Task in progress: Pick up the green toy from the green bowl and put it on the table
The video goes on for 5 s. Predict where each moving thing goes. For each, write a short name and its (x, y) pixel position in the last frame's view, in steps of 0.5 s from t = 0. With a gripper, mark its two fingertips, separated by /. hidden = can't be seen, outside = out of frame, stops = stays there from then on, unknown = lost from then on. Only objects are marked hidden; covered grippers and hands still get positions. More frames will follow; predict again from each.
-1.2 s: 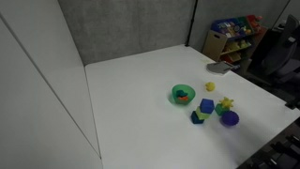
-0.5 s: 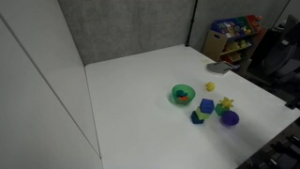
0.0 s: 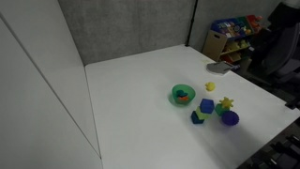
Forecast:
dark green toy: (181, 94) (181, 94) (181, 94) (181, 94) (181, 94) (181, 94) (181, 94) (181, 94) (180, 94) (178, 92) (179, 86)
gripper: (260, 51)/(249, 56) (234, 57)/(223, 62) (213, 68)/(201, 72) (198, 77)/(187, 81) (193, 82)/(183, 87) (193, 86)/(183, 91) (187, 88)/(178, 93) (186, 91)/(177, 97) (183, 92)/(177, 97) (180, 91)/(177, 93) (178, 84)/(176, 86)

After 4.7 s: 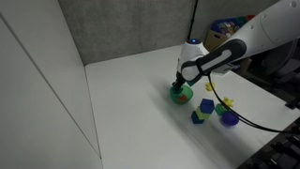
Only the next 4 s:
dark green toy: (177, 91) (180, 82) (194, 79) (204, 85) (209, 94) (213, 101) stops
gripper: (179, 89)/(177, 90) (179, 80)/(178, 81) (195, 77)/(194, 78) (213, 77)/(208, 79) (218, 73)/(208, 76) (217, 69)/(206, 72) (224, 64)/(211, 67) (243, 58)/(229, 63) (263, 49)/(249, 52)

